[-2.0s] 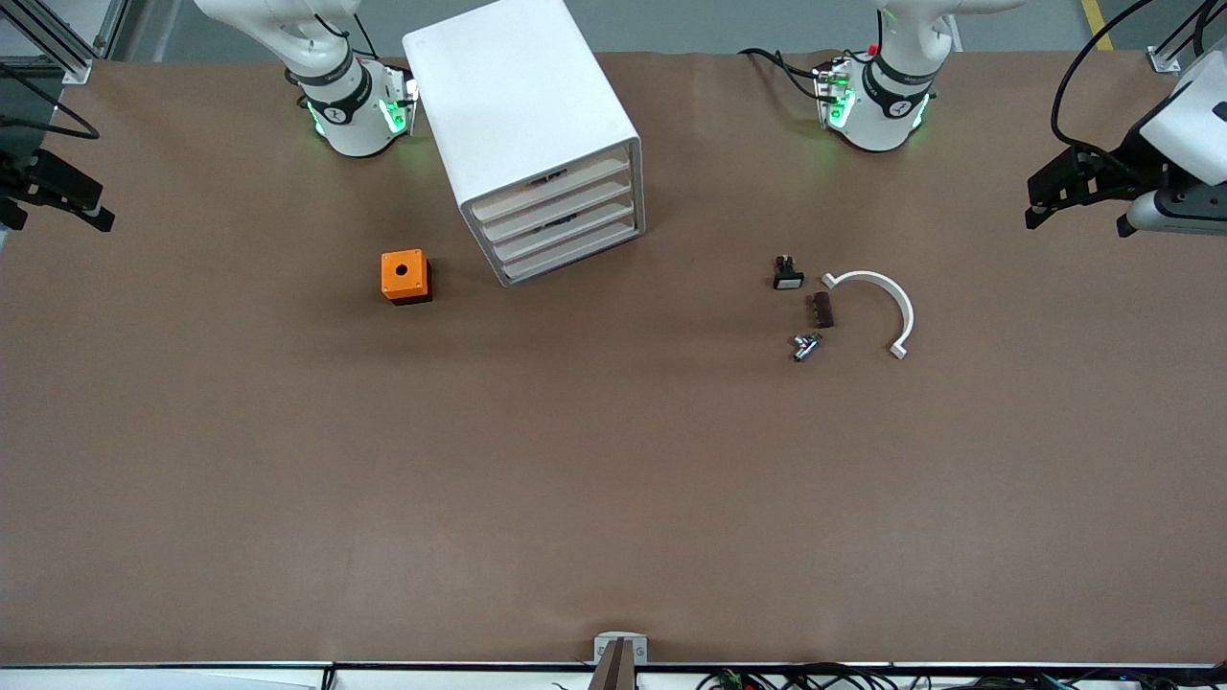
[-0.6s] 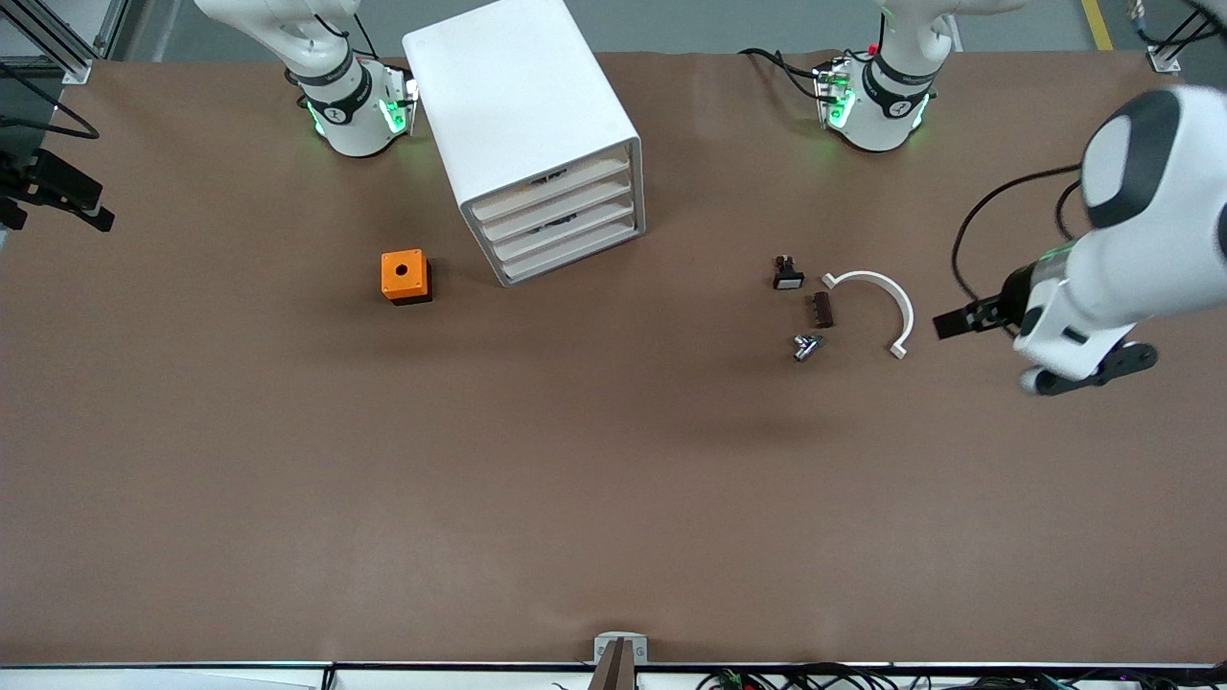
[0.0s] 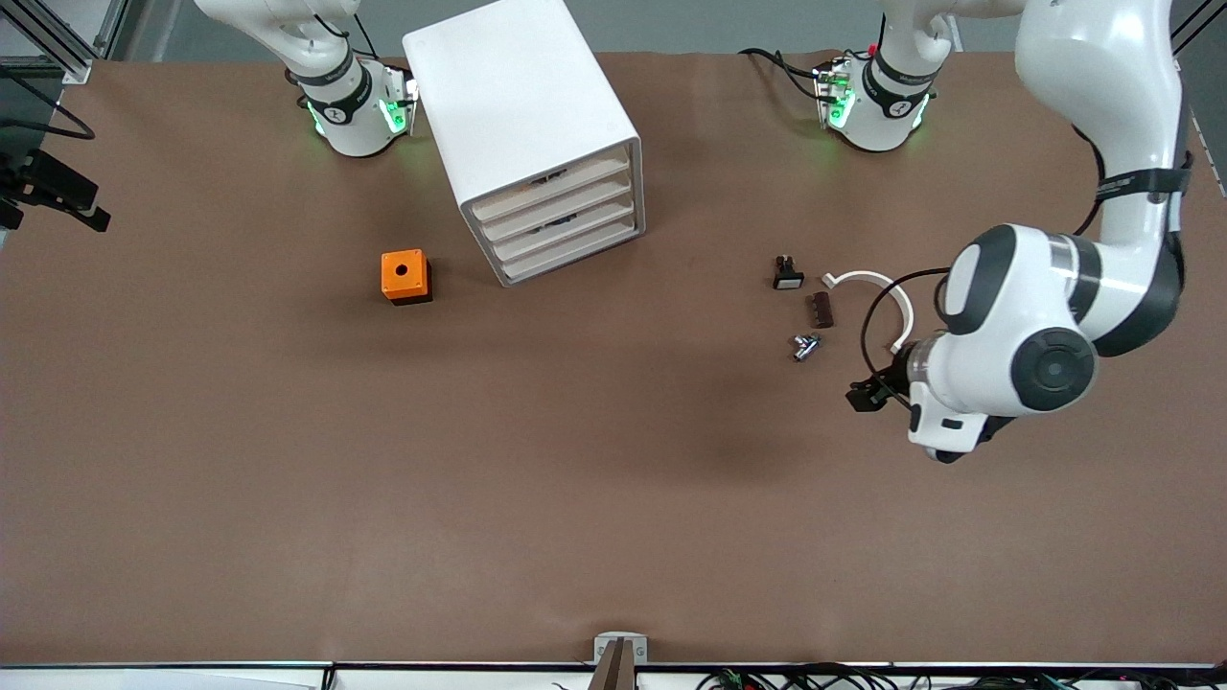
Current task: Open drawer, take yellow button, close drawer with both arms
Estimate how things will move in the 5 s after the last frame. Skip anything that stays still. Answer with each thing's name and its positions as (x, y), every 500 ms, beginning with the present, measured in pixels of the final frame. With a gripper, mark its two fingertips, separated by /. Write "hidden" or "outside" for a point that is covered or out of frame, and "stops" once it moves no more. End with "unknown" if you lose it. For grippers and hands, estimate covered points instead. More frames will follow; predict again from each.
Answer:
white top drawer: (523, 121) (523, 121) (523, 121) (523, 121) (523, 121) (523, 121) (523, 121) (523, 121) (529, 133) (545, 168) (559, 195)
yellow push button: hidden hidden hidden hidden hidden hidden hidden hidden (544, 182) (564, 211) (577, 240)
robot's left gripper: (858, 384)/(907, 348) (793, 346)/(827, 296) (728, 315)/(743, 258) (685, 265)/(696, 209) (643, 231)/(638, 185) (619, 217)/(615, 181) (600, 204)/(595, 174) (582, 192)/(579, 169) (578, 186)/(577, 179) (604, 229)/(602, 222) (624, 259)/(622, 253)
robot's right gripper: (22, 222)/(103, 224) (17, 222)/(99, 224) (17, 222)/(99, 224) (17, 222)/(99, 224) (6, 220)/(87, 224) (16, 229)/(97, 232) (57, 278)/(132, 281) (79, 312)/(151, 316) (109, 300)/(175, 318) (186, 288)/(245, 320) (330, 257)/(382, 298)

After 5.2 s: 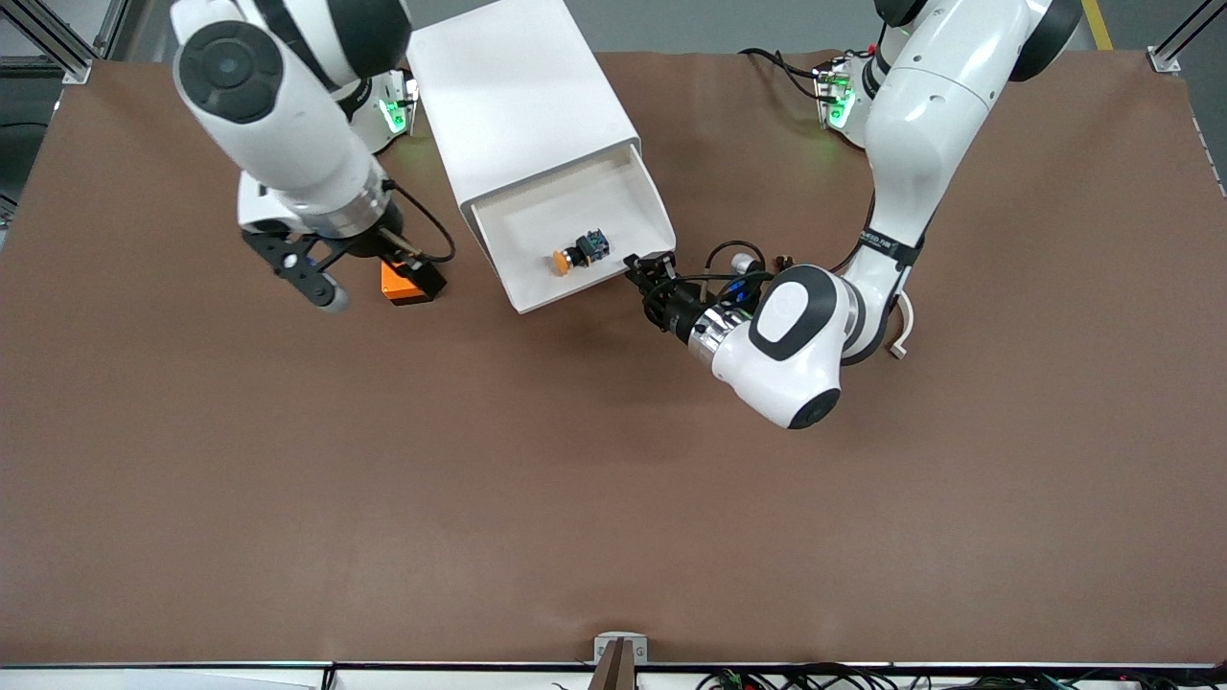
yellow push button: (581, 251) (581, 251) (581, 251) (581, 251) (581, 251) (581, 251) (570, 255) (554, 260) (410, 338) (276, 405) (217, 434)
robot's left gripper: (628, 268)/(627, 257) (661, 317)/(658, 271) (747, 374)/(751, 320) (793, 385)/(804, 329) (819, 398)/(844, 346) (835, 407)/(863, 357) (831, 406)/(865, 358) (801, 399)/(844, 358) (739, 403)/(790, 375) (626, 349)/(682, 330) (592, 318)/(645, 297)
robot's right gripper: (382, 246)/(431, 288) (485, 240)/(529, 281) (553, 234)/(592, 275) (564, 229)/(602, 270) (564, 230)/(600, 271) (571, 234)/(599, 266) (579, 243)/(594, 260) (563, 245)/(581, 264) (414, 328)/(436, 342) (275, 397)/(298, 403) (214, 427)/(237, 429)

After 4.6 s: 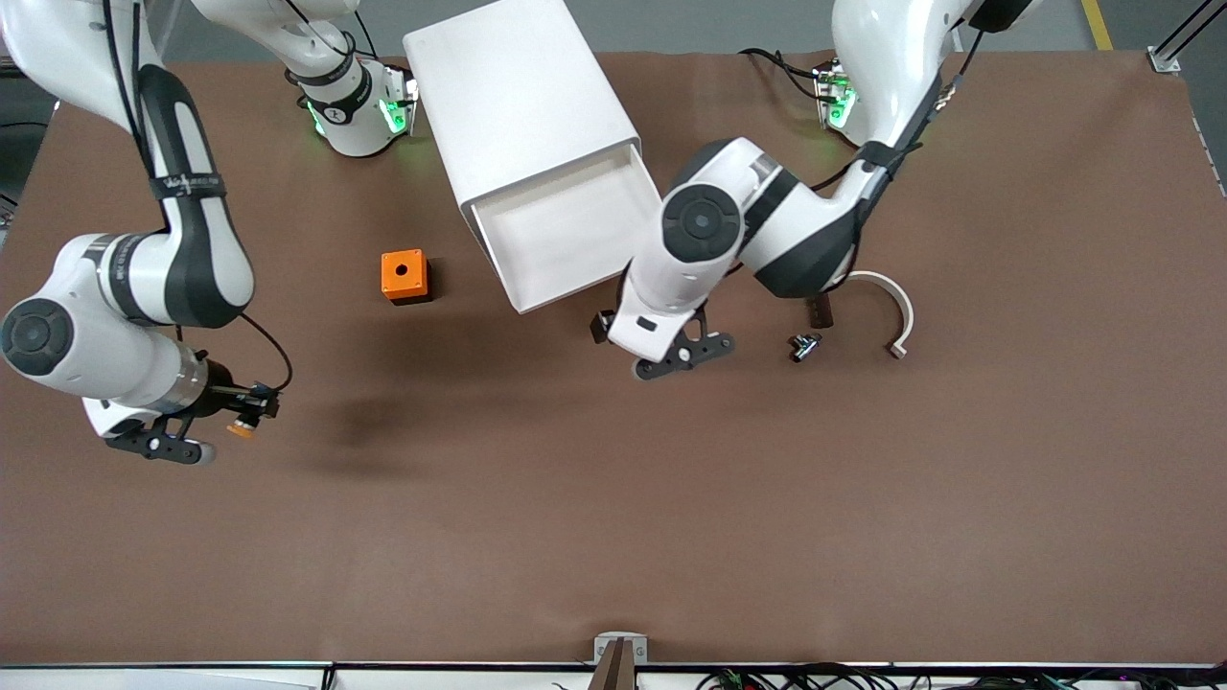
white top drawer: (564, 205) (564, 205) (554, 192) (528, 132) (523, 121) stops
yellow push button: (247, 416) (206, 440) (203, 446) (206, 448) (218, 447) stops
robot's left gripper: (613, 337)/(669, 318) (586, 310)/(639, 289) (568, 288)/(619, 266) (543, 244)/(593, 222) (536, 220)/(586, 200) (537, 213)/(585, 192) (545, 226)/(594, 207) (650, 354)/(701, 325) (795, 416)/(851, 386) (916, 382)/(984, 356) (981, 317)/(1058, 301)
robot's right gripper: (250, 405)/(273, 410) (204, 432)/(227, 433) (199, 438)/(221, 437) (197, 440)/(220, 440) (182, 440)/(233, 439) (169, 437)/(222, 434) (155, 390)/(217, 390) (99, 325)/(170, 323) (85, 314)/(158, 312) (58, 308)/(136, 307) (38, 269)/(117, 270)

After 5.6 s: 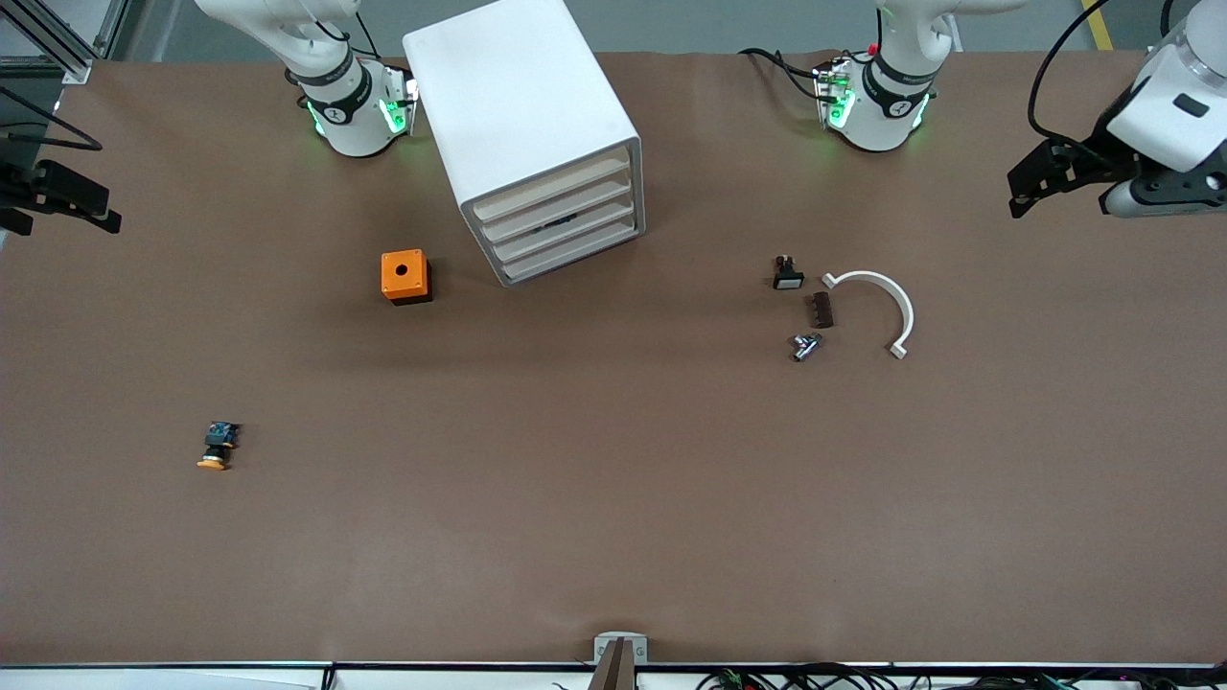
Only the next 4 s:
robot's left gripper: (1014, 211)/(1096, 206) (1002, 207)/(1084, 204) (999, 221)/(1080, 218) (1013, 236)/(1096, 232) (1029, 227)/(1113, 222) (1009, 216)/(1092, 212) (1032, 212)/(1116, 211) (1050, 215)/(1133, 212) (1073, 219)/(1154, 212)
robot's right gripper: (34, 227)/(116, 225) (30, 226)/(112, 225) (14, 231)/(98, 231) outside/(80, 234) (5, 228)/(84, 233) stops

